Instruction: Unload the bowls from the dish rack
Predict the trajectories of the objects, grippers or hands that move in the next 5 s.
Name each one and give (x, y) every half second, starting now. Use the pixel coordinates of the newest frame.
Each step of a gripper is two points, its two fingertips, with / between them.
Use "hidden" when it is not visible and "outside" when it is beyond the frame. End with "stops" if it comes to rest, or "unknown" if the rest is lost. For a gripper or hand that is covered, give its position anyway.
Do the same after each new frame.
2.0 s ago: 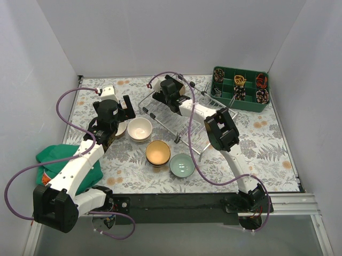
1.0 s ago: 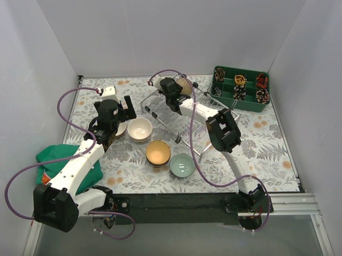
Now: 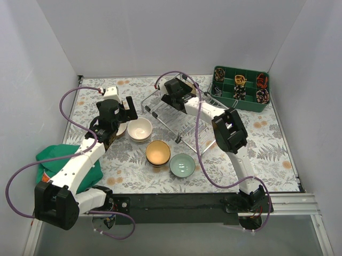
robot's right gripper: (179, 101)/(188, 89) (181, 99)/(189, 87) (183, 99)/(191, 88) (184, 99)/(190, 88) (190, 98)/(191, 96) (190, 103)/(195, 95) (179, 94)/(187, 82) (180, 98)/(187, 85) (182, 96)/(189, 83) (183, 94)/(188, 81) (186, 94)/(187, 91)

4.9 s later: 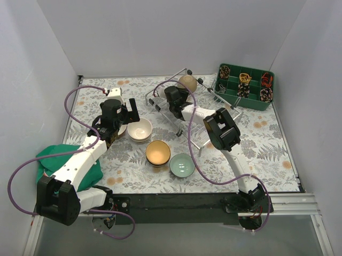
tan bowl with black interior: (188, 84) (188, 84) (188, 84) (188, 85) (187, 88) (187, 91) (186, 94) hidden (187, 94) stops
wire dish rack: (193, 109) (193, 109) (193, 109) (195, 110) (196, 113) (198, 116) stops
robot's right gripper: (186, 93)/(187, 89) (188, 97)/(191, 91) (192, 110)/(202, 102) (201, 137)/(213, 132) (207, 147)/(220, 142) (209, 139)/(223, 134) (190, 103)/(204, 93) (181, 102)/(190, 89) (181, 103)/(188, 89) stops

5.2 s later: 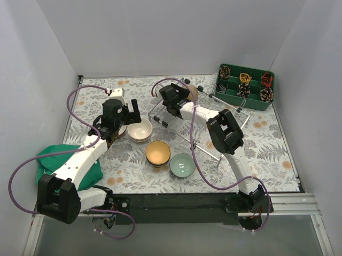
tan bowl with black interior: (190, 94) (194, 95) (197, 97) (200, 112) (203, 116) (196, 117) (189, 120) (188, 120) (169, 123) (139, 125) (120, 134)
robot's left gripper: (120, 114)/(139, 112) (120, 114)/(139, 112) (120, 114)/(139, 112) (128, 113)/(145, 113) (159, 119)/(173, 122) (173, 116)/(186, 120) (179, 115)/(186, 117) (183, 115)/(184, 116) (160, 122)/(161, 122) (126, 131)/(128, 131) (109, 139)/(111, 138)
robot's right gripper: (183, 101)/(188, 90) (187, 103)/(192, 92) (186, 103)/(195, 92) (192, 112)/(205, 105) (198, 114)/(210, 111) (194, 111)/(204, 110) (191, 114)/(198, 114) (192, 115)/(199, 113) (195, 119)/(205, 114) (199, 125)/(211, 119) (197, 130)/(210, 122)

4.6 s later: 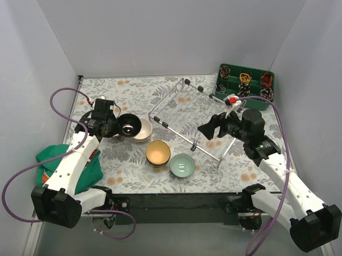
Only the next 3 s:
tan bowl with black interior: (129, 125) (117, 137) (122, 152) stops
robot's left gripper: (118, 131)/(119, 130) (108, 145)/(109, 144) (114, 162)/(115, 160) (114, 160)/(122, 149) (100, 145)/(114, 131) (71, 152)/(89, 143) (65, 154)/(85, 145)
robot's right gripper: (198, 127)/(211, 120) (197, 131)/(210, 123) (197, 132)/(209, 123) (198, 132)/(212, 123) (212, 127)/(229, 122) (235, 129)/(256, 127) (235, 133)/(256, 132)

